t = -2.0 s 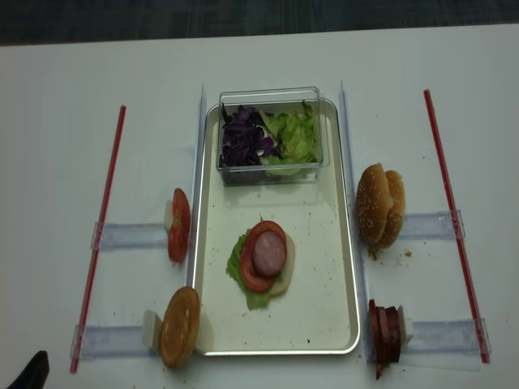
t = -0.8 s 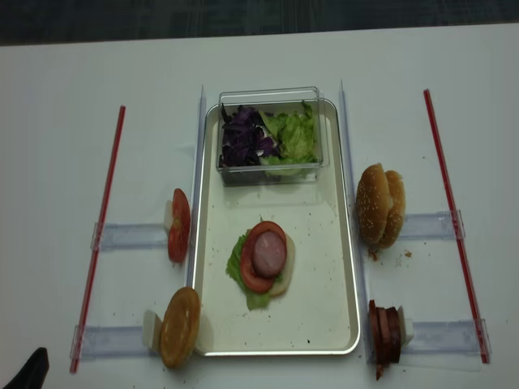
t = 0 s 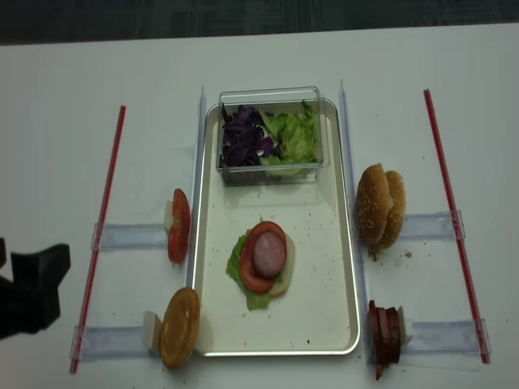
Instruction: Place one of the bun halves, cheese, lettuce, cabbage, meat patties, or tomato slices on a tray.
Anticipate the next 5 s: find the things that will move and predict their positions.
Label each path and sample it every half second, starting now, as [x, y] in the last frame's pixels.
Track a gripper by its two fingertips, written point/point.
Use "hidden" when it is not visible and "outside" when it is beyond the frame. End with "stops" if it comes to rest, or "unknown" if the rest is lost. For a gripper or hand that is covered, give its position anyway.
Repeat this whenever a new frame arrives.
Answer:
black robot gripper: [2, 241]/[66, 247] [45, 170]/[95, 174] [77, 111]/[119, 113] [99, 101]/[142, 104] [116, 131]/[155, 134] [122, 134]/[161, 137] [149, 123]/[183, 129] [187, 115]/[220, 128] [220, 125]/[250, 141] [229, 125]/[259, 140] [229, 119]/[261, 134]

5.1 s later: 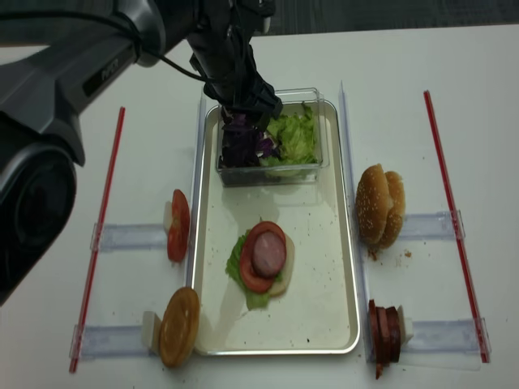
purple cabbage strips: [241, 144] [241, 144] [241, 144] [241, 146] [241, 146] [242, 147] [242, 147] [242, 147] [241, 144] [240, 127] [247, 91]
black robot gripper: [229, 118]/[261, 133] [230, 139]/[260, 153] [232, 144]/[262, 156] [235, 144]/[259, 154] [240, 144]/[255, 150] [244, 144]/[252, 148] [246, 144]/[251, 147] [246, 144]/[251, 147] [245, 132]/[250, 134] [246, 104]/[251, 106] [253, 66]/[258, 68]

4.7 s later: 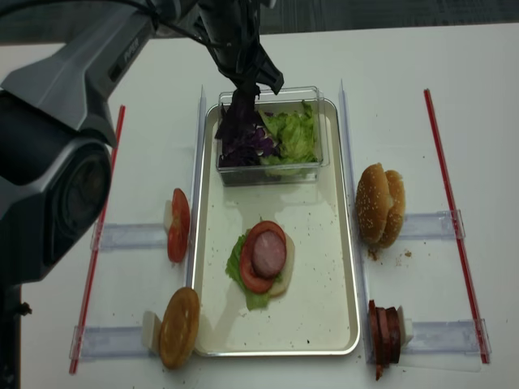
purple cabbage strips: [240, 116] [253, 71] [254, 71] [257, 64] [274, 83] [290, 142] [276, 189] [262, 241] [258, 248] stops
black robot gripper: [247, 89]/[251, 92] [257, 47]/[263, 49] [258, 46]/[264, 48] [260, 38]/[266, 40] [280, 58]/[285, 60] [299, 116]/[306, 119] [289, 168]/[295, 171] [275, 223]/[281, 226] [272, 229]/[278, 233] stops

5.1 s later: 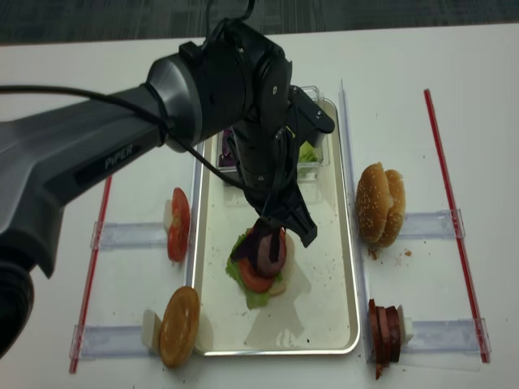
purple cabbage strips: [258, 246] [257, 250] [256, 254] [255, 257] [257, 259] [257, 260] [259, 257] stops
black robot gripper: [269, 226]/[276, 229] [268, 232]/[275, 235] [267, 237]/[274, 240] [266, 241]/[273, 245] [262, 243]/[276, 252] [258, 239]/[282, 255] [267, 219]/[292, 239] [273, 201]/[300, 222] [276, 185]/[304, 205] [267, 166]/[297, 186] [222, 126]/[254, 146]

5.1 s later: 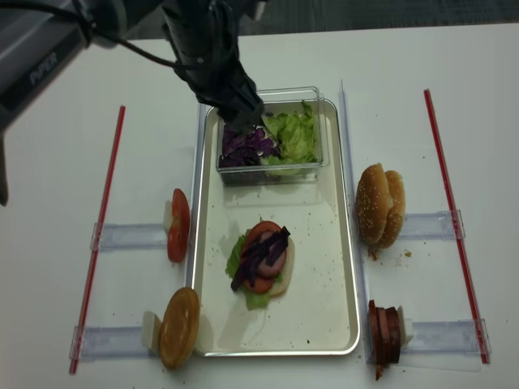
black robot gripper: [208, 113]/[241, 133] [123, 79]/[160, 97] [79, 78]/[119, 88] [77, 80]/[116, 88] [61, 110]/[107, 116] [43, 143]/[96, 149] [26, 176]/[86, 181] [8, 223]/[71, 232] [5, 276]/[65, 288] [9, 317]/[65, 330] [1, 322]/[56, 337]

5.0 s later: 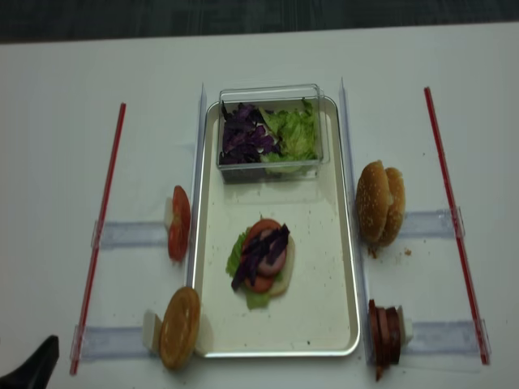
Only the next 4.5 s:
black robot gripper: [0, 323]/[55, 337] [0, 336]/[58, 353] [0, 336]/[58, 353] [0, 336]/[58, 353] [0, 336]/[58, 353] [0, 336]/[57, 352] [0, 336]/[55, 351] stops

